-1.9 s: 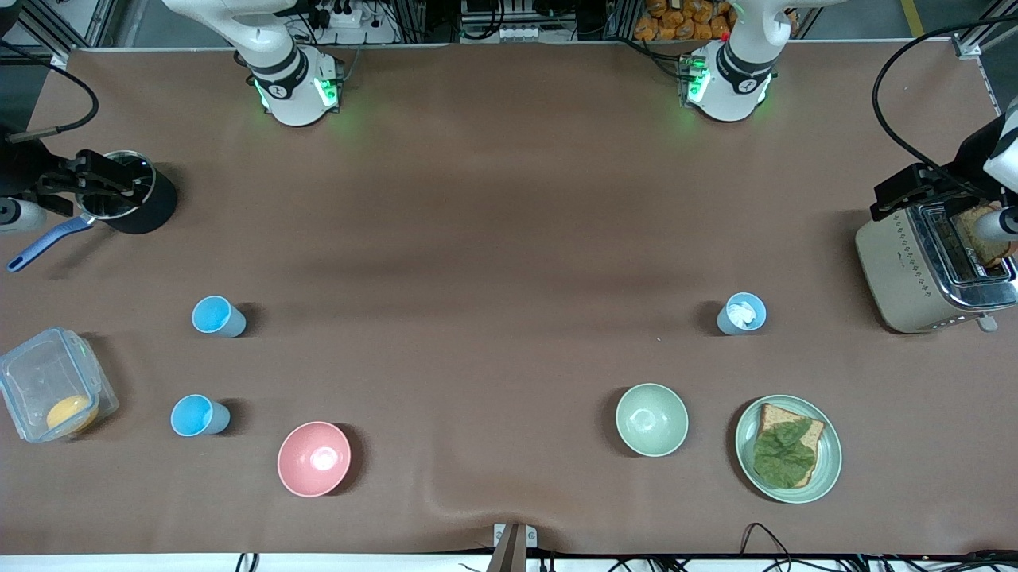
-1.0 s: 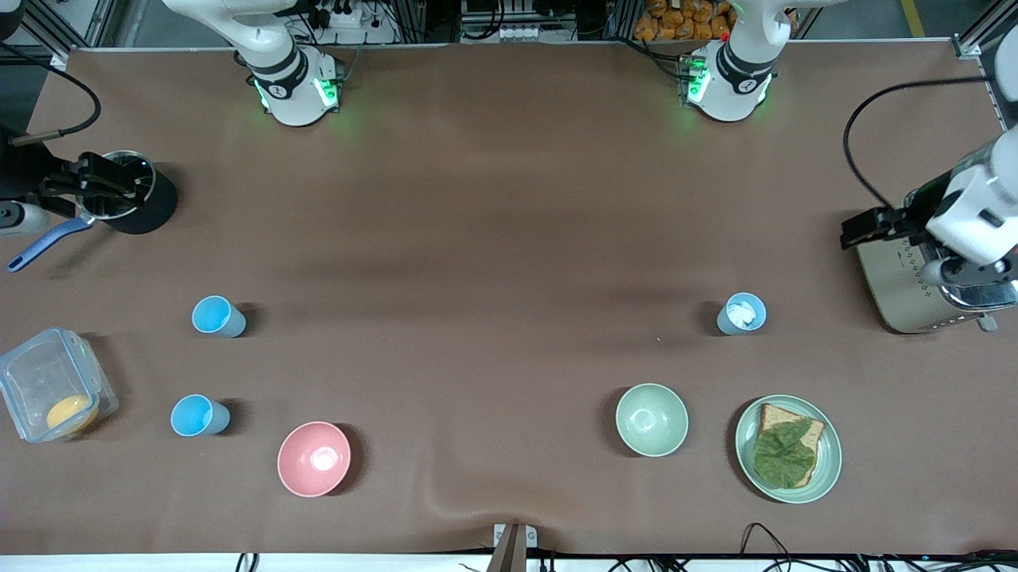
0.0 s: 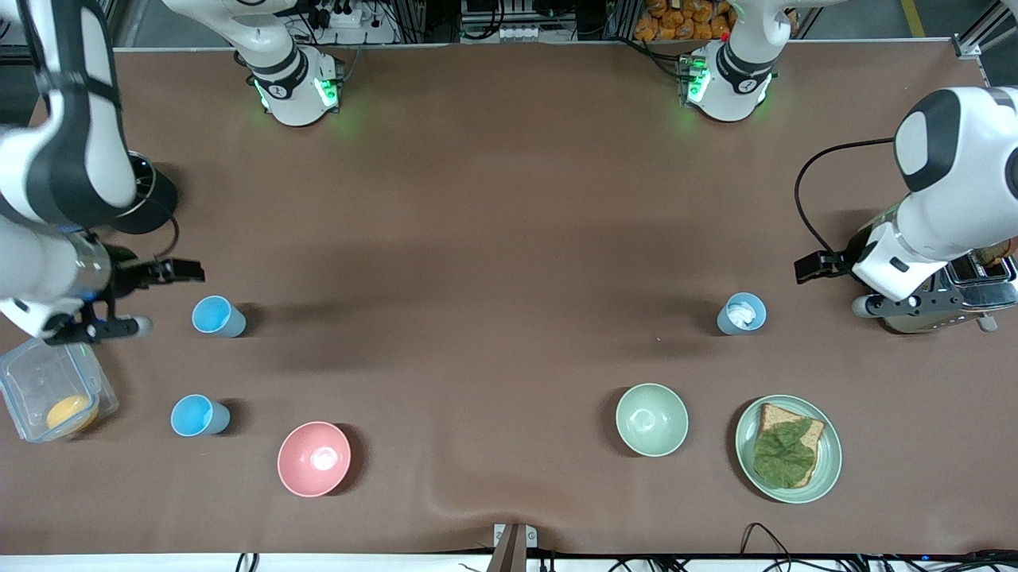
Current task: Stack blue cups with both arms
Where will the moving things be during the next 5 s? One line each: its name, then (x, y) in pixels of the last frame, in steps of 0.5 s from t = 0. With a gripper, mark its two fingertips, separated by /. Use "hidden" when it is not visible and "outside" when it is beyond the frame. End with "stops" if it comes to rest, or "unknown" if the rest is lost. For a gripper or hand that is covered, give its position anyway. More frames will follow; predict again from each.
robot's left gripper: (800, 280)/(852, 276) (799, 283)/(848, 278) (789, 285)/(838, 280) (783, 286)/(832, 282) (781, 287)/(829, 283) (777, 293)/(824, 289) (764, 299)/(810, 296) (751, 313)/(795, 308) (742, 318)/(781, 314) (747, 320)/(763, 319) (743, 320)/(744, 320)
robot's right gripper: (149, 283)/(201, 276) (144, 327)/(194, 321) (167, 324)/(212, 318) (179, 321)/(216, 317) (200, 320)/(204, 319) (201, 321)/(203, 320) (195, 317)/(198, 317) stops

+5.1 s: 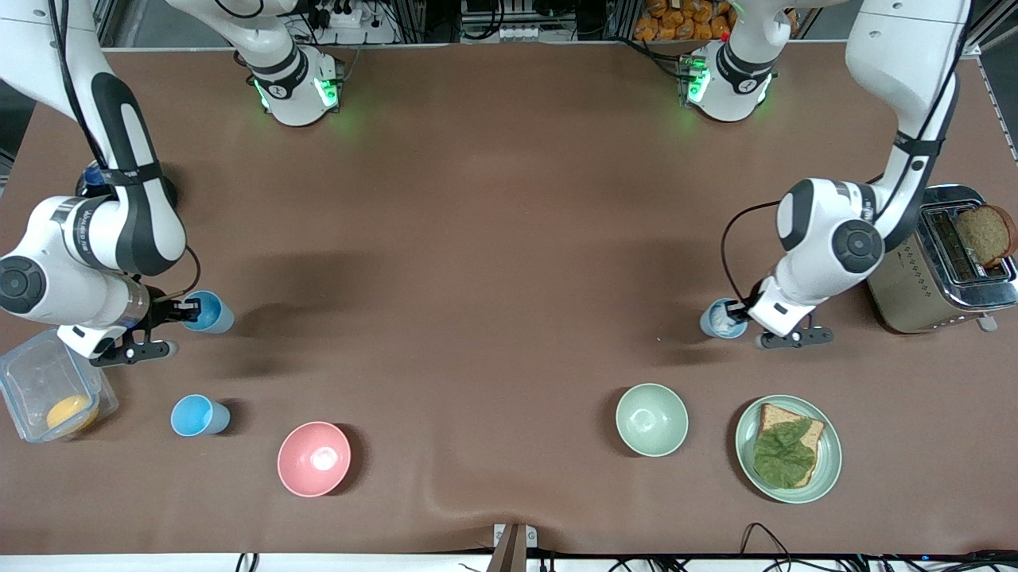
blue cup: (208, 311) (213, 311) (218, 311) (233, 308) (298, 289) (358, 274) (409, 266) (459, 258) (484, 255) stops
pale blue cup with white inside: (724, 319) (655, 296) (586, 273) (525, 255) (502, 262) (488, 267) stops
robot's left gripper: (737, 320)/(738, 320) (670, 307)/(671, 306) (582, 266)/(583, 265) (539, 256)/(540, 256) (505, 265)/(506, 265) (504, 281)/(528, 277) (574, 302)/(624, 289) (650, 306)/(706, 293) (757, 273)/(818, 265) (797, 239)/(862, 236) (786, 216)/(850, 215)
robot's right gripper: (192, 317)/(194, 317) (192, 318)/(194, 317) (195, 318)/(198, 317) (211, 316)/(213, 315) (290, 298)/(293, 298) (329, 266)/(332, 267) (385, 259)/(387, 259) (454, 250)/(456, 250) (467, 250)/(469, 251) (453, 250)/(481, 256) (322, 280)/(369, 288)

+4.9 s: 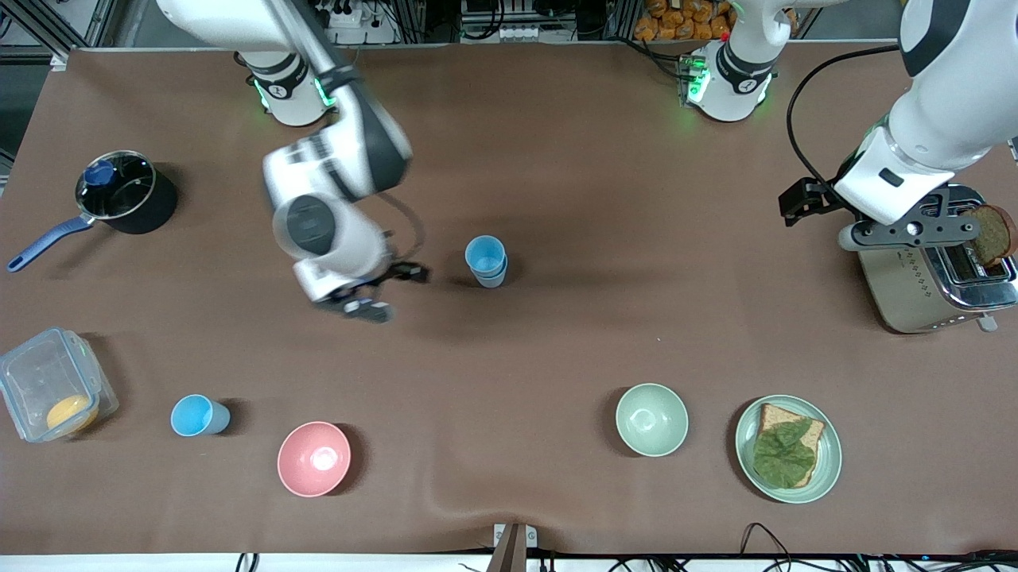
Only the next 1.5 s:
robot's left gripper: (789, 220)/(854, 217) (770, 204)/(835, 206) (819, 195)/(887, 197) (830, 185)/(899, 188)
robot's right gripper: (370, 267)/(415, 276) (250, 292)/(298, 297) (197, 256)/(246, 253) (78, 222)/(135, 217)

